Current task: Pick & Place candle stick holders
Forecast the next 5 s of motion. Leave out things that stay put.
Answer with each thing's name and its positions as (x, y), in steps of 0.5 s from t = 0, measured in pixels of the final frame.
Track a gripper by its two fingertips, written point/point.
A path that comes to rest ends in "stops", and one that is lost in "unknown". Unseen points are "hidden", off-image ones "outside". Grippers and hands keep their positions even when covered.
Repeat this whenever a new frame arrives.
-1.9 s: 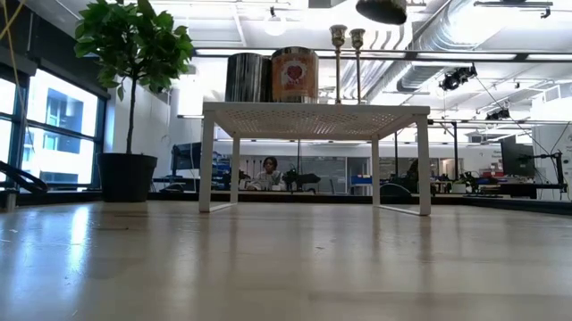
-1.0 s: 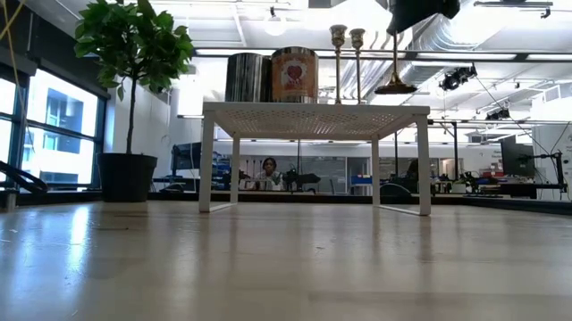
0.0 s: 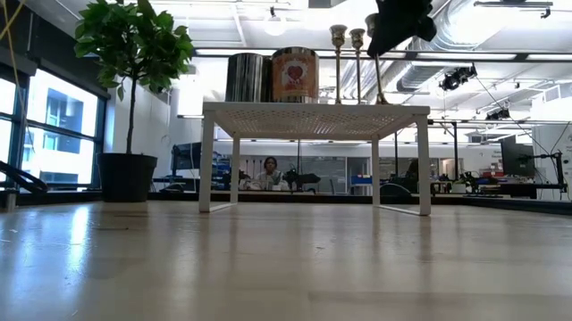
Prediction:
robot's left gripper: outside outside outside outside outside outside (261, 6)/(261, 6) (306, 38)/(306, 38) (295, 53)/(295, 53) (268, 1)/(268, 1) outside
robot's right gripper: (370, 55)/(371, 56) (366, 53)/(375, 59) (386, 34)/(393, 44) (462, 7)/(466, 22) (518, 46)/(521, 54) (524, 113)/(524, 120) (444, 70)/(444, 71) (455, 43)/(455, 43) outside outside outside

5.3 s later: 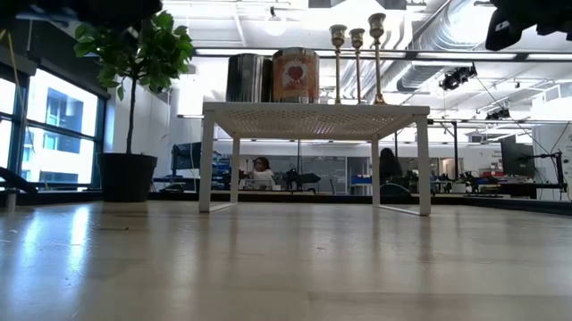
robot's left gripper: outside (144, 15)/(144, 15) (135, 32)/(135, 32) (135, 49)/(135, 49) (133, 47)/(133, 47) (133, 47)/(133, 47) (133, 55)/(133, 55) (132, 53)/(132, 53) (139, 57)/(139, 57) stops
robot's right gripper: outside outside outside outside outside (470, 28)/(470, 28) (464, 40)/(464, 40) (462, 50)/(462, 50) (452, 68)/(452, 68) (449, 78)/(449, 78) (449, 78)/(449, 78)

